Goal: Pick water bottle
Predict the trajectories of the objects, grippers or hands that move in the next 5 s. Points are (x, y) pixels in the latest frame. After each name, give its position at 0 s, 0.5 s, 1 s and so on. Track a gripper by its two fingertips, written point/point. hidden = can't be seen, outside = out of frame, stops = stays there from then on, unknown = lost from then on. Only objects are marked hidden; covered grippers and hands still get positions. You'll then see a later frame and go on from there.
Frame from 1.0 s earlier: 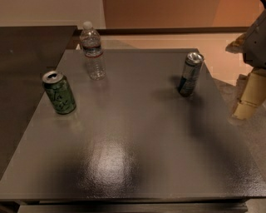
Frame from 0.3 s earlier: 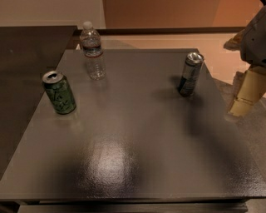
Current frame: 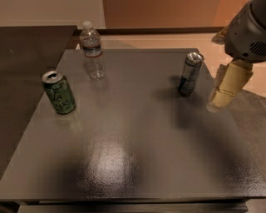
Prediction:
clear plastic water bottle: (93, 52) (93, 52) (93, 52) (93, 52) (93, 52) (93, 52) (93, 52) (93, 52) (93, 52) (93, 51) (94, 47)
robot gripper: (212, 109)/(213, 40) (181, 93)/(189, 33) (152, 79)/(167, 28) (130, 72)/(147, 28) (112, 67)/(130, 27) (100, 65)/(119, 28) (91, 62)/(111, 29) (86, 60)/(106, 29) (81, 59)/(101, 29) (83, 53)/(90, 40) (83, 47)/(90, 35)

